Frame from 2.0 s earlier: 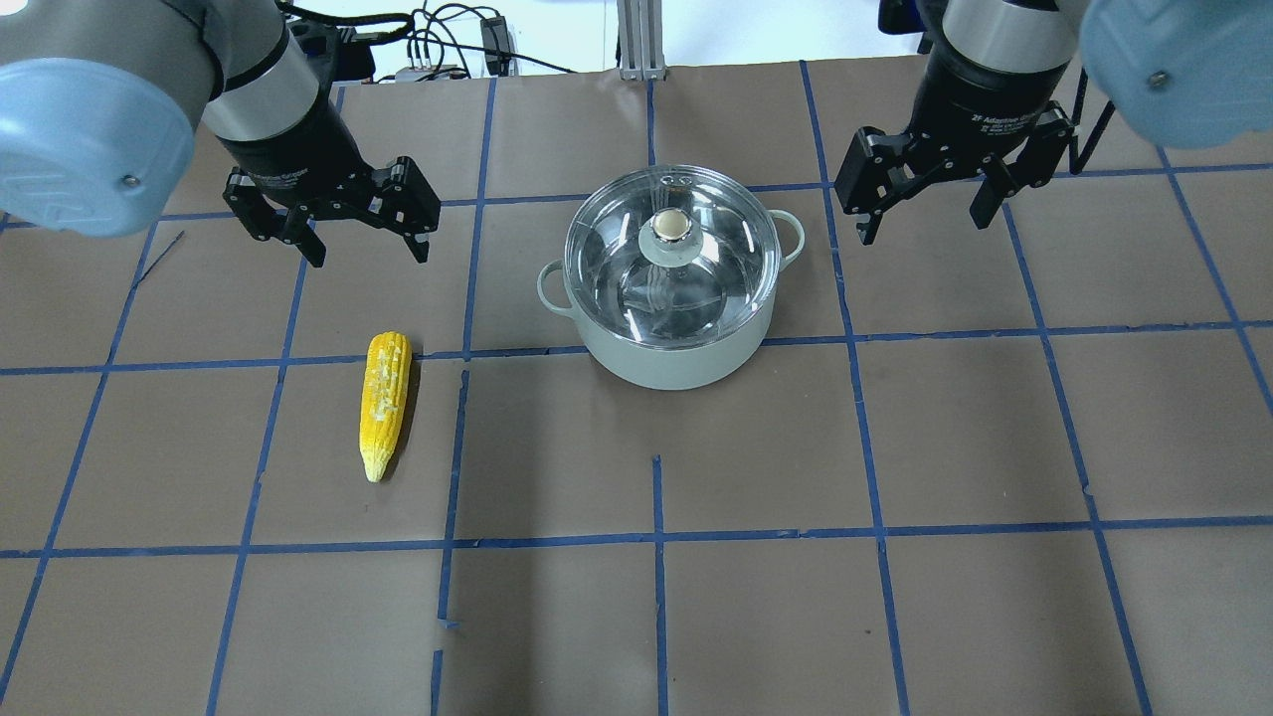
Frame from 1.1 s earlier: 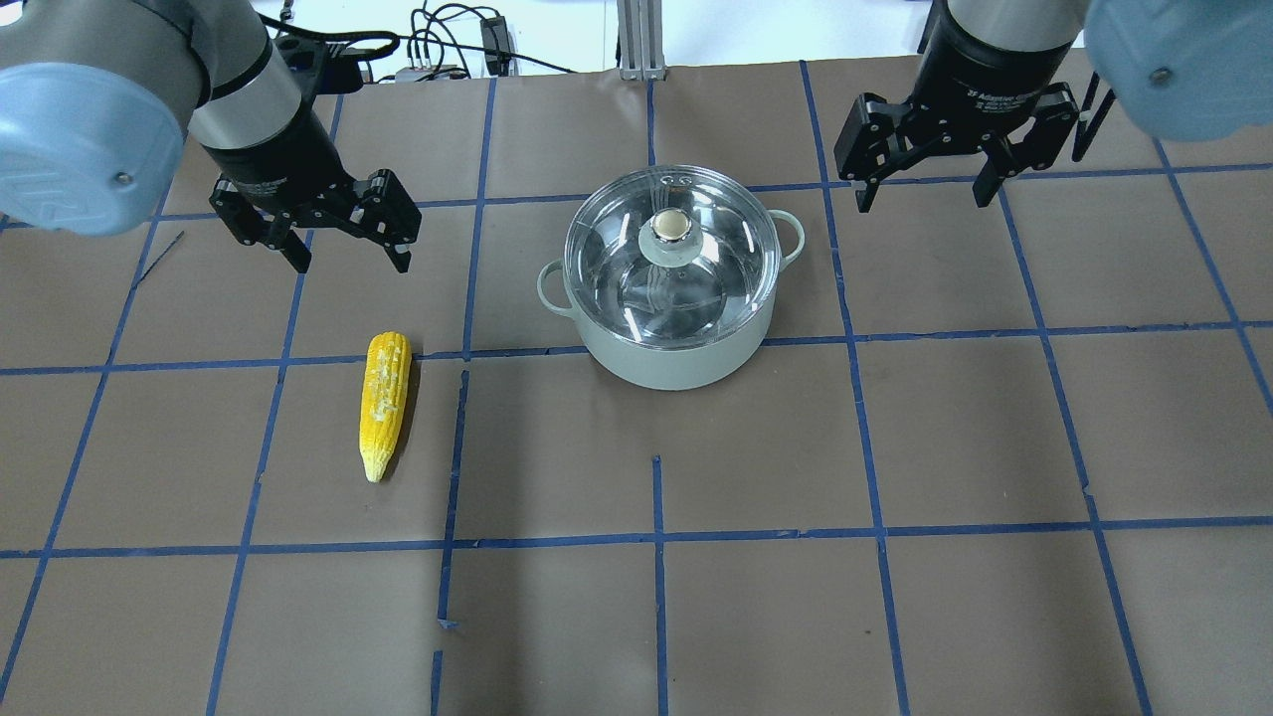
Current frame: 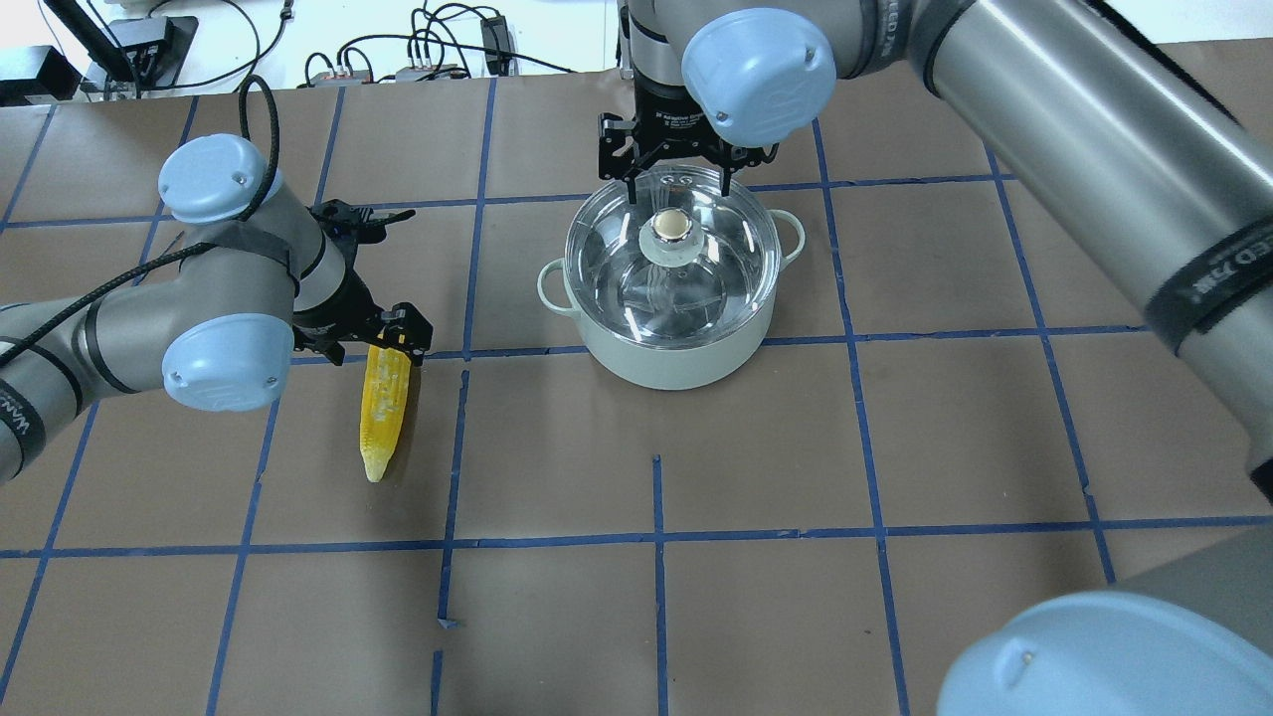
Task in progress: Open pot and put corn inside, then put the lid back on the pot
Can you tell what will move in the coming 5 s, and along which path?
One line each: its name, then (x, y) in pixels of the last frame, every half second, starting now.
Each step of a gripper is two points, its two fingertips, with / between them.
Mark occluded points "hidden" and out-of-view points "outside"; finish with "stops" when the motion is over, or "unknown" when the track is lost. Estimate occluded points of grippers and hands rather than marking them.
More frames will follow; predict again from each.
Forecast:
yellow corn cob: (384, 404) (384, 404) (384, 404) (384, 404) (383, 405) (372, 393) (378, 341) (448, 297) (557, 281) (618, 283) (639, 281)
glass pot lid: (672, 255) (672, 255) (672, 255) (672, 255) (672, 253) (676, 232) (768, 186) (909, 167) (1031, 180) (1083, 189) (1078, 193)
robot's left gripper: (343, 357)/(416, 357) (354, 356)/(424, 356) (342, 366)/(410, 366) (346, 370)/(410, 368) (359, 376)/(406, 372) (369, 360)/(385, 358) (358, 299)/(376, 299) (465, 222)/(485, 221) (562, 217)/(580, 214) (609, 244)/(625, 241) (622, 239)/(636, 236)
robot's right gripper: (637, 196)/(721, 190) (634, 227)/(714, 220) (639, 227)/(712, 222) (642, 238)/(707, 234) (652, 239)/(694, 235) (649, 213)/(694, 210) (720, 162)/(768, 157) (963, 110)/(1017, 104) (1071, 148)/(1124, 143) (1069, 161)/(1122, 156) (1065, 164)/(1117, 160)

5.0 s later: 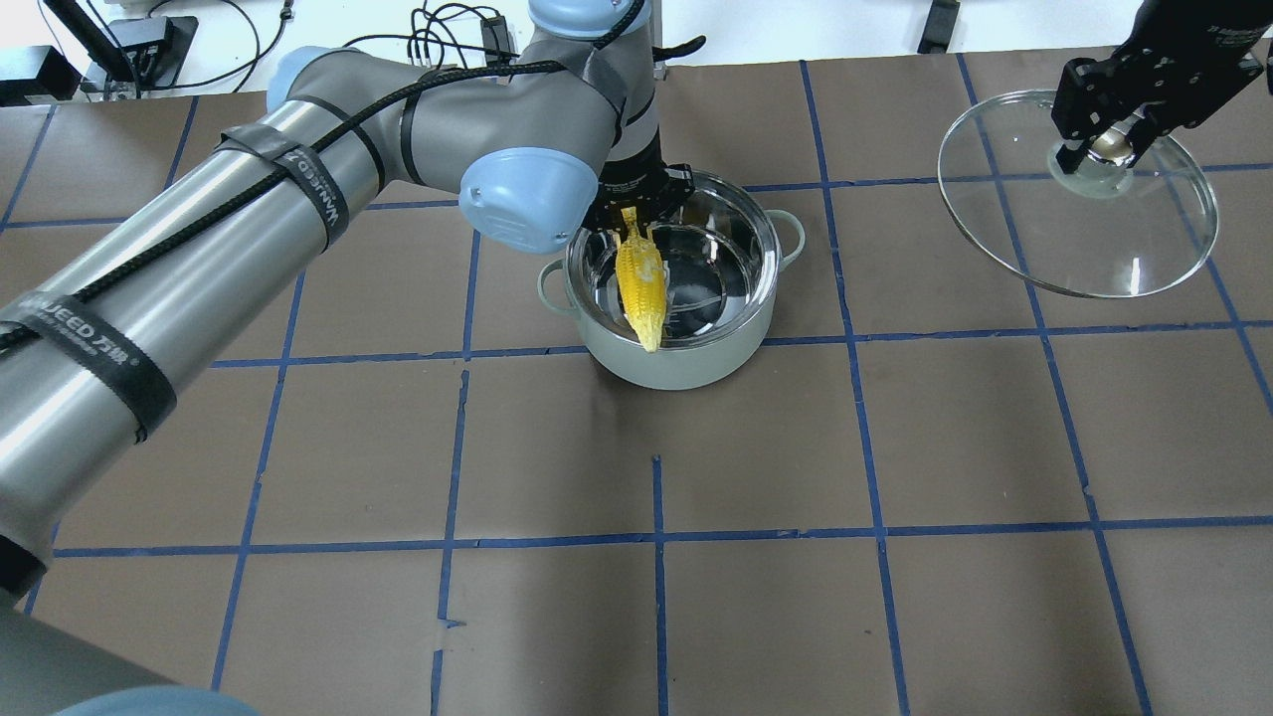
yellow corn cob: (640, 280) (672, 266) (676, 267) stops
glass pot lid: (1078, 193) (1074, 198) (1064, 190) (1053, 181) (1041, 172) (850, 179) (725, 197) (691, 217) (682, 227) (675, 235) (669, 244)
robot's left gripper: (624, 238)/(638, 235) (656, 223)/(670, 220) (649, 227)/(674, 223) (618, 227)/(692, 214) (503, 204)/(586, 203) (320, 252)/(411, 251) (290, 284)/(382, 283) (287, 286)/(380, 285) (291, 284)/(383, 283) stops
robot's right gripper: (1064, 165)/(1117, 160) (1061, 170)/(1113, 166) (1060, 171)/(1112, 167) (1060, 170)/(1112, 166) (1035, 144)/(1089, 141) (828, 152)/(879, 149) (687, 179)/(733, 175) (668, 196)/(712, 192) (655, 203)/(698, 200) (645, 212)/(688, 209) (647, 221)/(690, 218)

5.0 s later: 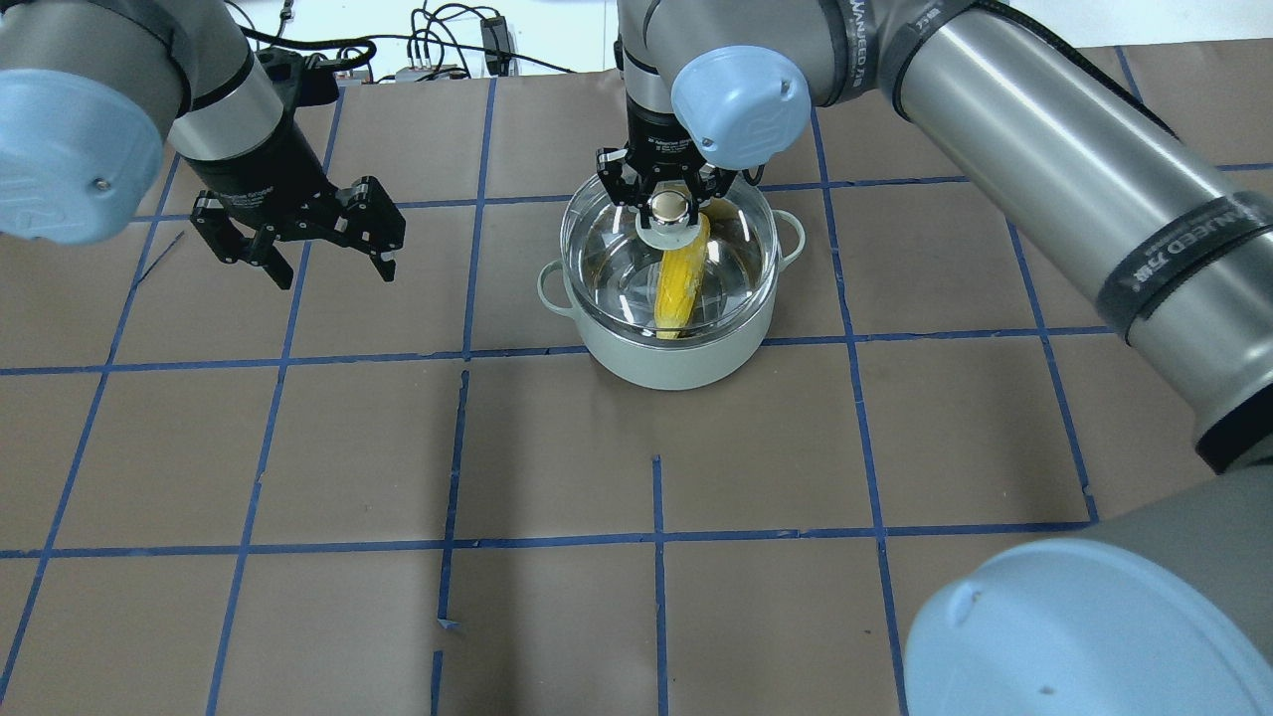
robot's left gripper: (293, 282)/(387, 274) (298, 295)/(397, 286) (312, 300)/(409, 290) (318, 293)/(413, 277) (316, 281)/(410, 274) stops
robot's right gripper: (647, 222)/(690, 218) (649, 228)/(692, 225) (649, 230)/(692, 226) (651, 232)/(694, 229) (651, 235)/(694, 231) (646, 228)/(696, 224) (659, 171)/(741, 162) (870, 122)/(972, 105) (918, 181)/(1025, 163) (869, 188)/(973, 170) (859, 189)/(961, 172)

